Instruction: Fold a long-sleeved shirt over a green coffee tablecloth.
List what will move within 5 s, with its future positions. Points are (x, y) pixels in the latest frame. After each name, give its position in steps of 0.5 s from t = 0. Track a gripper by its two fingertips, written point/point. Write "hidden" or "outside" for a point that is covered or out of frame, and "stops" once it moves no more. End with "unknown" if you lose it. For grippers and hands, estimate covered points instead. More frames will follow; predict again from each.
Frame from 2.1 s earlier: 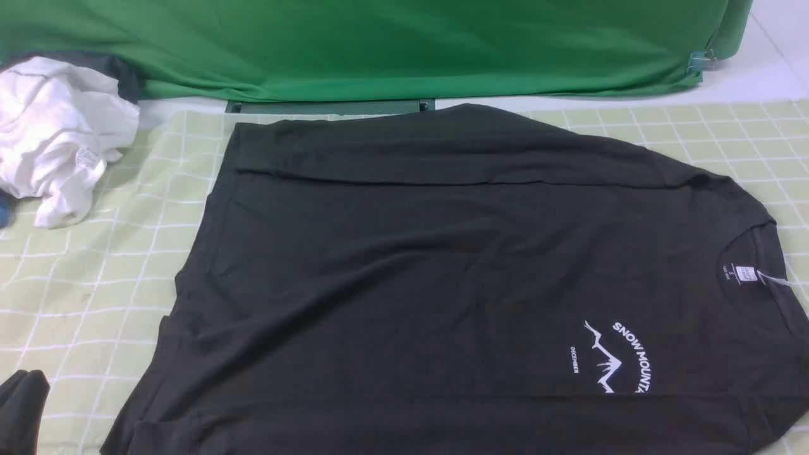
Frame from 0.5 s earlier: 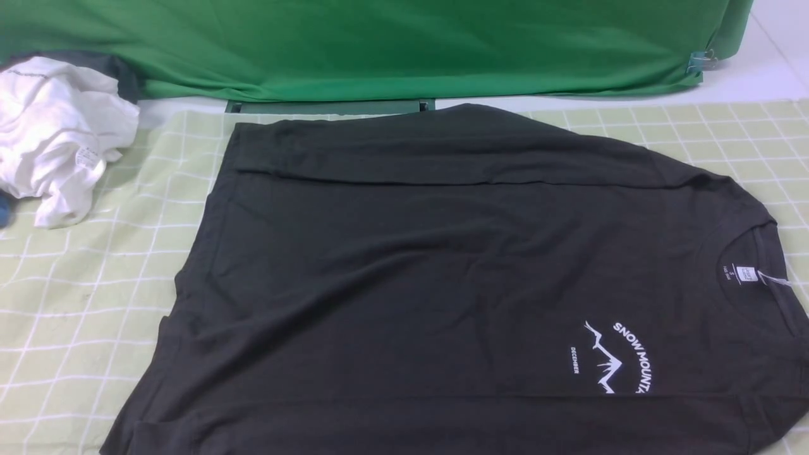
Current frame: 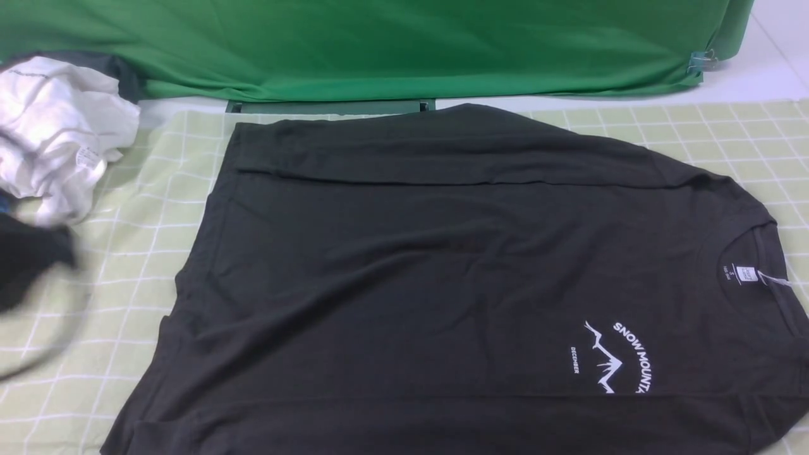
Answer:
black long-sleeved shirt: (470, 301) (470, 301) (470, 301) (470, 300) (468, 300) (453, 292) (445, 284) stops
robot's left gripper: (70, 255)/(72, 254) outside (128, 429)/(161, 431) (148, 436)/(157, 437) (151, 300)/(153, 300) (198, 158)/(200, 158) (231, 165)/(234, 166) (212, 174)/(243, 179) (240, 300)/(240, 300) (233, 379)/(233, 379) (235, 378)/(236, 378)
robot's right gripper: outside outside (715, 280)/(715, 279) (704, 277)/(705, 276) (701, 274)/(706, 271) (699, 268)/(705, 264) (697, 268)/(706, 264) (742, 325)/(755, 319) (645, 442)/(650, 437) (574, 412)/(579, 408) (540, 373)/(552, 366)

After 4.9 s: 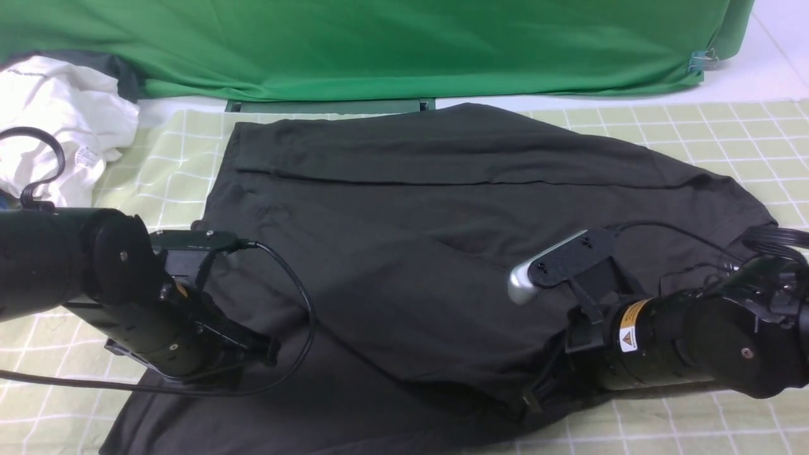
black long-sleeved shirt: (445, 284) (445, 284) (446, 285) (461, 298) (471, 305) (478, 308) stops
robot's left gripper: (234, 378)/(235, 378) (238, 378)/(240, 378) (237, 386)/(239, 386) (227, 409)/(228, 409) (223, 291)/(224, 291) (243, 169)/(248, 168) (238, 175)/(273, 174) (259, 185)/(265, 185) (252, 166)/(255, 166) (244, 169)/(261, 171) (243, 182)/(269, 185)
robot's right gripper: (542, 369)/(550, 364) (534, 397)/(566, 376) (561, 407)/(563, 405) outside outside (678, 443)/(680, 440) (708, 415)/(708, 415) (707, 413)/(707, 413) (706, 408)/(706, 408) stops

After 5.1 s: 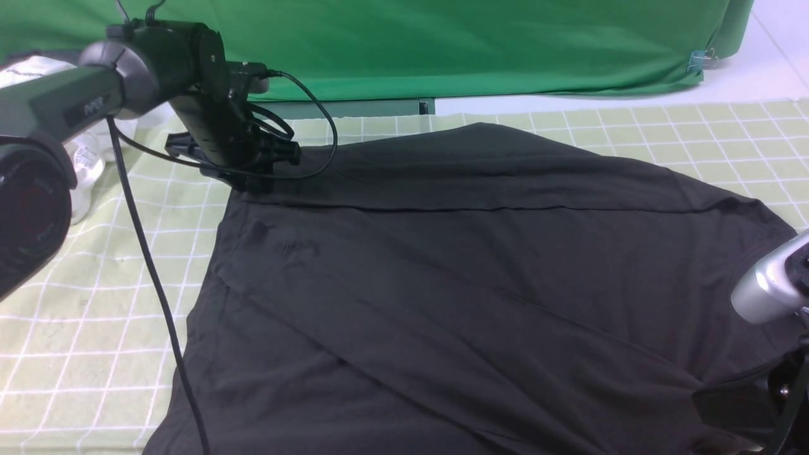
robot's left gripper: (248, 183)/(267, 185) (250, 172)/(252, 172) (250, 160)/(252, 160) (239, 316)/(242, 317) (231, 376)/(239, 377) (152, 454)/outside outside outside outside outside outside
robot's right gripper: (705, 407)/(706, 406) (703, 401)/(705, 400) (763, 312)/(767, 310) (765, 305)/(771, 302) (763, 306)/(771, 302) (761, 314)/(771, 309) (757, 318)/(767, 313) (731, 385)/(740, 378) outside outside outside

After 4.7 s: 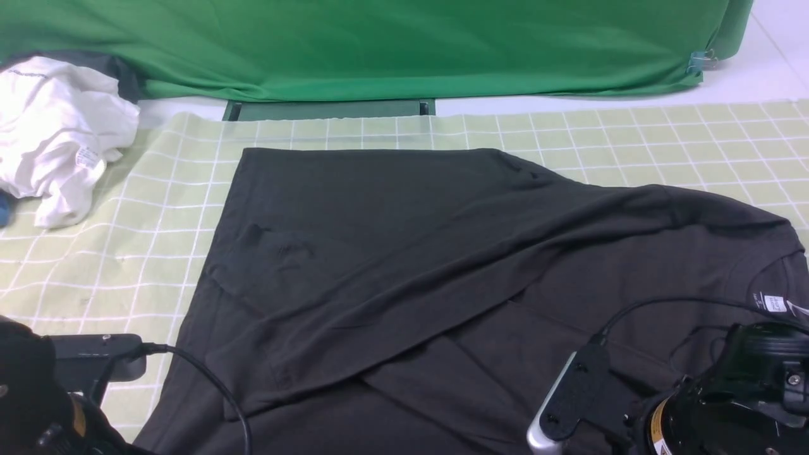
black long-sleeved shirt: (477, 320) (480, 326) (503, 268) (484, 240) (482, 238) (483, 241) (483, 241) (483, 238) (489, 235) (498, 234) (488, 235)
robot's left gripper: outside (103, 430)/(106, 430) (179, 190)/(181, 189) (216, 136)/(218, 135) (215, 130)/(226, 129) (214, 59)/(233, 59) (298, 210)/(298, 210) (300, 280)/(301, 280) (300, 280)/(301, 280) (300, 281)/(300, 281) (292, 277)/(293, 277)
robot's right gripper: outside outside (656, 239)/(660, 235) (574, 166)/(577, 163) (562, 171)/(587, 147) (707, 130)/(709, 128) (739, 272)/(768, 265) (719, 294)/(724, 292) (791, 212)/(792, 212) (776, 176)/(777, 175) (775, 168)/outside

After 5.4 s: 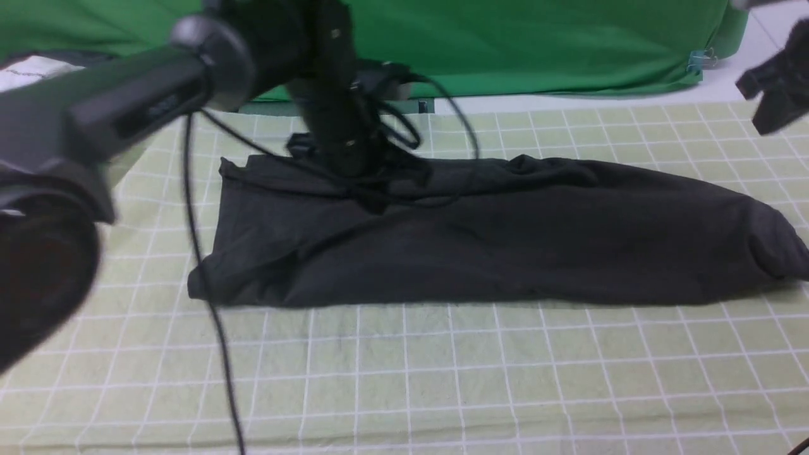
robot's left gripper: (380, 208)/(381, 209) (441, 200)/(442, 201) (395, 160)/(396, 160) (368, 111)/(369, 111) (320, 265)/(321, 265) (324, 269)/(325, 269) (324, 269)/(325, 269) (327, 268)/(328, 269) (328, 268)/(329, 268) (325, 270)/(326, 270) (313, 232)/(314, 233)
robot's right gripper: (764, 128)/(765, 128) (803, 37)/(804, 36) outside outside outside (796, 288)/(801, 288) outside (790, 272)/outside (801, 289)/(805, 289) outside outside

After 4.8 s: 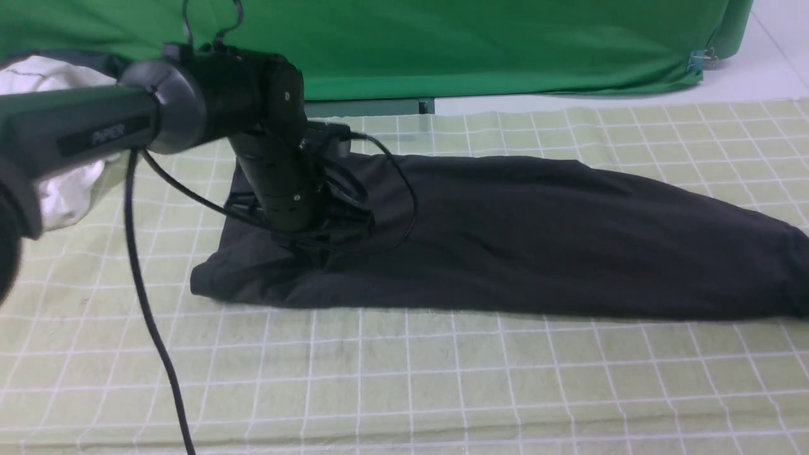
black long-sleeved shirt: (496, 239) (496, 239) (518, 235) (540, 232) (518, 231) (469, 235) (449, 237) stops
robot's left gripper: (320, 262)/(321, 262) (303, 197)/(304, 197) (275, 178)/(276, 178) (173, 137)/(174, 138) (156, 139)/(157, 140) (161, 140)/(163, 140) (165, 138)/(166, 138) (203, 129)/(204, 129) (303, 190)/(311, 192) (314, 216)/(348, 223) (323, 237)/(329, 238)
robot's right gripper: outside (789, 256)/outside (793, 266)/(801, 266) outside (614, 107)/(621, 107) (388, 167)/(395, 166) (305, 227)/(334, 224) (456, 118)/(460, 116) (599, 130)/(599, 130) (633, 175)/(633, 175) (632, 173)/(632, 173)

